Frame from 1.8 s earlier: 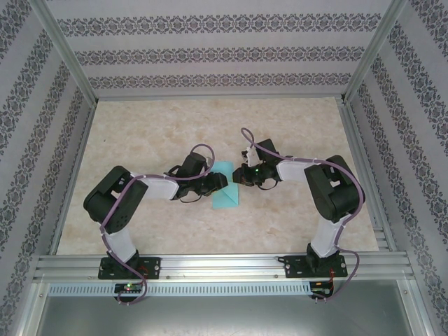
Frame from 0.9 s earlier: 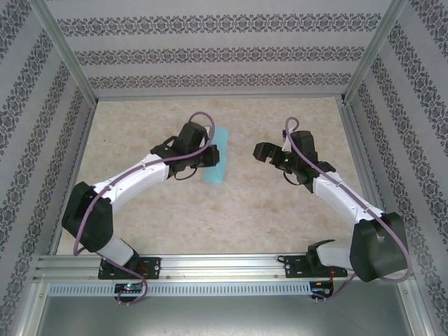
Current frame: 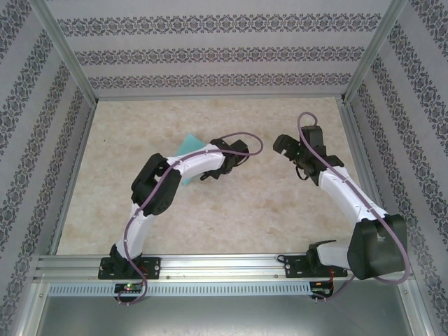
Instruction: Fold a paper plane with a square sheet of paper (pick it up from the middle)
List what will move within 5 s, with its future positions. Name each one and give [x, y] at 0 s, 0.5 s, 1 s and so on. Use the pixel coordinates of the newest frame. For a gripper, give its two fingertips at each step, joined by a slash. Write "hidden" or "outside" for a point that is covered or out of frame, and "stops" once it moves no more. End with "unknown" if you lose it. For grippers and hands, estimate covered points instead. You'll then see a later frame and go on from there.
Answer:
turquoise folded paper: [188, 158] [198, 174] [209, 175] [209, 175] [209, 176] [215, 178] [223, 179] stops
robot's left gripper: [197, 165]/[198, 165] [205, 174]/[214, 178] [205, 151]/[226, 154] [159, 172]/[177, 164] [158, 174]/[174, 164] [160, 174]/[176, 164] [189, 169]/[194, 166] [217, 176]/[219, 176] [216, 174]/[218, 174] [215, 180]/[217, 179] [215, 180]/[216, 179]
robot's right gripper: [279, 144]/[299, 156] [283, 145]/[302, 158] [255, 144]/[270, 152] [191, 159]/[199, 160] [192, 175]/[200, 175] [208, 190]/[215, 187] [221, 175]/[231, 176] [231, 182]/[241, 185] [227, 193]/[235, 196] [231, 192]/[233, 193] [225, 186]/[225, 186]

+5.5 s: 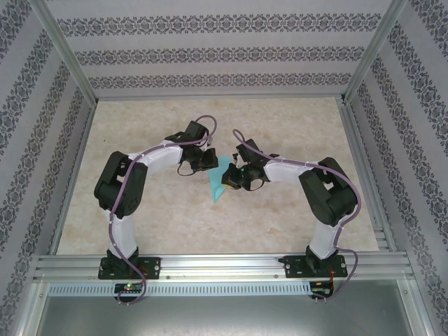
robot's left gripper: [215, 167]/[216, 167] [212, 174]/[213, 173] [212, 174]/[213, 174] [212, 174]/[213, 174] [212, 174]/[213, 174] [212, 174]/[213, 174] [212, 172]/[213, 171] [205, 165]/[206, 164] [209, 174]/[210, 174] [210, 181]/[213, 179] [211, 182]/[212, 181]
robot's right gripper: [222, 185]/[222, 185] [219, 184]/[220, 185] [219, 185]/[220, 186] [219, 185]/[220, 186] [219, 185]/[220, 186] [219, 186]/[220, 186] [215, 185]/[220, 187] [212, 183]/[220, 187] [215, 185]/[220, 186] stops

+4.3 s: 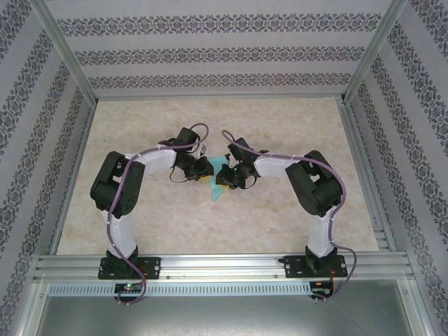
robot's right gripper: [217, 185]/[220, 186] [217, 186]/[219, 186] [217, 182]/[220, 183] [219, 180]/[221, 181] [220, 180]/[222, 181] [220, 181]/[222, 182] [221, 182]/[223, 183] [210, 193]/[211, 193] [211, 197]/[211, 197] [210, 199]/[211, 199] [213, 194]/[214, 195]

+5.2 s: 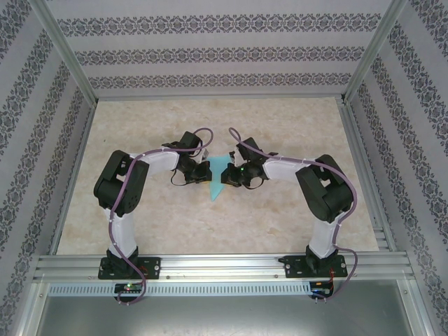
robot's left gripper: [210, 181]/[210, 181] [210, 180]/[210, 180] [204, 177]/[212, 174] [217, 188]/[218, 187] [216, 192]/[217, 192] [215, 193]/[216, 193] [215, 193]/[215, 193] [214, 194]/[215, 194] stops
robot's right gripper: [220, 183]/[221, 184] [222, 182]/[223, 182] [223, 183]/[224, 183] [223, 182]/[224, 183] [223, 182]/[224, 183] [223, 182]/[224, 183] [218, 185]/[218, 185] [226, 180]/[226, 181] [231, 169]/[232, 170] [220, 183]/[220, 184] [221, 183]/[221, 183]

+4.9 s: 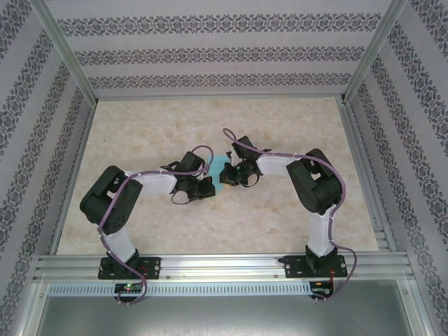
turquoise folded paper: [219, 174] [219, 174] [220, 174] [220, 174] [220, 174] [219, 174] [227, 163] [233, 165] [234, 169] stops
robot's left gripper: [213, 196]/[214, 196] [211, 202]/[211, 202] [214, 192]/[214, 192] [214, 186]/[215, 186] [211, 185]/[212, 185] [211, 183]/[212, 183] [200, 171]/[216, 168] [200, 163]/[218, 164] [213, 170]/[226, 177] [222, 176]/[230, 184] [225, 177]/[228, 181]
robot's right gripper: [221, 183]/[221, 183] [221, 183]/[221, 183] [221, 176]/[221, 176] [234, 168]/[239, 171] [227, 171]/[233, 174] [224, 176]/[225, 177] [230, 164]/[230, 164] [233, 161]/[233, 161] [237, 166]/[237, 166] stops

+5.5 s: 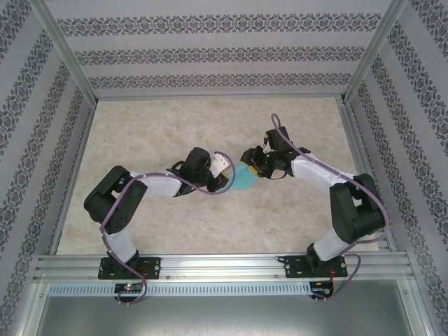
robot's right gripper: [241, 162]/[248, 169] [243, 173]/[250, 178] [238, 177]/[245, 181] [237, 179]/[244, 183] stops

